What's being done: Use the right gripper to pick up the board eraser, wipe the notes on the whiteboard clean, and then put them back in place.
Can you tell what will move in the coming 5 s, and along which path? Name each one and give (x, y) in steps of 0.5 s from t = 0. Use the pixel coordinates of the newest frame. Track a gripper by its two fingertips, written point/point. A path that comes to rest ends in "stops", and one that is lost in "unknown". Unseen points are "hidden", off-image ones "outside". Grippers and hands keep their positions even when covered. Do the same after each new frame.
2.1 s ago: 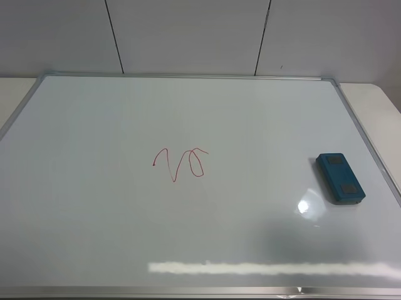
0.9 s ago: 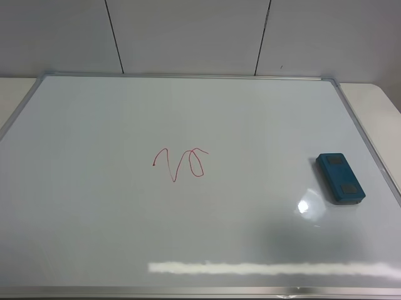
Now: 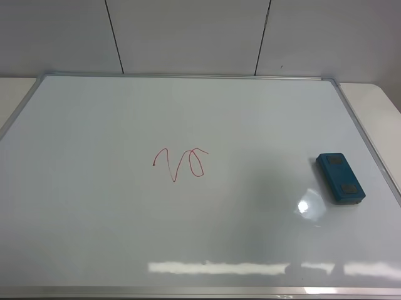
blue board eraser: (340, 179) (340, 179) (340, 179) (340, 179) (340, 179) (340, 179) (340, 179) (340, 179) (346, 181) (336, 174) (300, 154)
black robot gripper: outside (387, 157)/(400, 154) (360, 167)/(400, 164) (343, 166)/(399, 164) (333, 174)/(388, 175) (325, 183)/(379, 182) (325, 183)/(374, 182) (325, 184)/(368, 181) (335, 187)/(364, 185) (324, 182)/(352, 177) (291, 163)/(310, 152)

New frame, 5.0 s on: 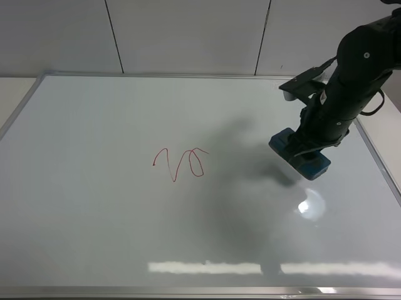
blue board eraser: (300, 154) (273, 162) (235, 159) (217, 164) (199, 169) (181, 174) (192, 157) (211, 141) (202, 144) (167, 157) (136, 173)
black robot gripper: (291, 163)/(310, 152) (272, 180)/(285, 161) (236, 179)/(242, 157) (218, 184)/(223, 162) (199, 190)/(203, 166) (181, 195)/(183, 170) (191, 175)/(196, 154) (209, 155)/(216, 137) (200, 159)/(205, 140) (165, 176)/(169, 154) (134, 195)/(138, 170)

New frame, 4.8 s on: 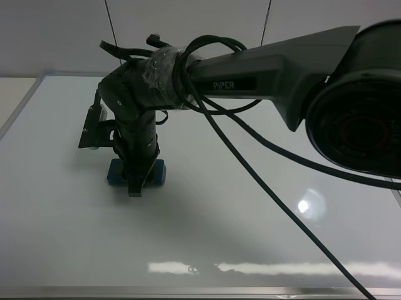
blue board eraser: (137, 172) (138, 172) (172, 144) (188, 135) (190, 114) (218, 108) (265, 113) (311, 119) (325, 142) (332, 144) (323, 158)
black robot gripper: (135, 196)/(138, 170) (136, 193)/(140, 169) (169, 159)/(177, 140) (184, 148)/(193, 130) (182, 127)/(193, 109) (206, 121)/(223, 106) (251, 126)/(276, 115) (294, 132)/(326, 125) (310, 156)/(341, 151) (317, 156)/(347, 153) (309, 168)/(338, 166)

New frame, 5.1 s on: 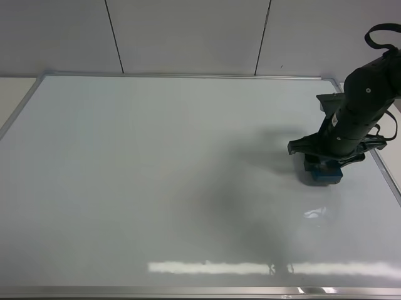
black robot gripper: (308, 170)/(336, 167) (297, 170)/(347, 166) (303, 149)/(356, 151) (337, 126)/(384, 127) (388, 103)/(400, 104) outside outside outside outside outside outside

